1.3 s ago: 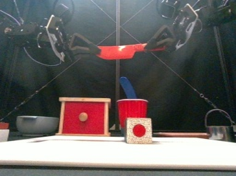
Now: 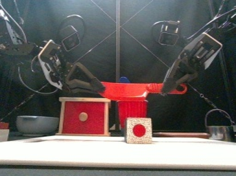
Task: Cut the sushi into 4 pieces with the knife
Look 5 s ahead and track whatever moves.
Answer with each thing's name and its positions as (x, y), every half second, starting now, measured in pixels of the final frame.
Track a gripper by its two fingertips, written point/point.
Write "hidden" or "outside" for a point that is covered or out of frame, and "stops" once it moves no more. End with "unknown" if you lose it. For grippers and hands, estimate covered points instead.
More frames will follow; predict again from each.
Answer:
red plastic knife: (135, 90) (137, 103) (139, 108) (138, 113) (138, 118) (139, 128) (139, 127) (140, 108) (141, 106) (141, 116) (141, 125)
robot's left gripper: (93, 83)/(93, 83) (94, 93)/(94, 93) (94, 101)/(95, 100) (94, 104)/(94, 104) (93, 109)/(93, 109) (92, 121)/(92, 121) (96, 120)/(96, 120) (97, 95)/(97, 95) (94, 98)/(94, 97) (92, 105)/(92, 104) (89, 124)/(88, 124)
robot's right gripper: (167, 84)/(166, 85) (170, 96)/(169, 97) (170, 101)/(169, 101) (170, 102)/(169, 102) (171, 107)/(170, 107) (173, 121)/(172, 121) (167, 120)/(167, 120) (169, 98)/(168, 99) (175, 99)/(174, 99) (176, 106)/(175, 106) (178, 119)/(177, 120)

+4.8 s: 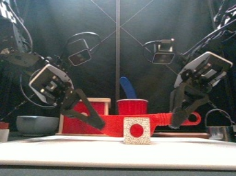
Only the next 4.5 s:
red plastic knife: (140, 123) (144, 129) (141, 121) (140, 110) (142, 103) (141, 115) (142, 124) (146, 129) (149, 128) (147, 126)
robot's left gripper: (90, 115)/(90, 114) (90, 128)/(89, 128) (93, 126)/(93, 126) (94, 99)/(94, 99) (91, 92)/(91, 92) (89, 110)/(89, 110) (85, 127)/(84, 127) (83, 129)/(83, 129) (82, 128)/(82, 128) (93, 115)/(87, 110)
robot's right gripper: (177, 112)/(176, 113) (178, 121)/(177, 121) (173, 120)/(172, 120) (171, 99)/(170, 100) (175, 92)/(174, 92) (177, 103)/(176, 103) (181, 120)/(180, 121) (183, 121)/(182, 121) (188, 120)/(187, 121) (191, 110)/(189, 111)

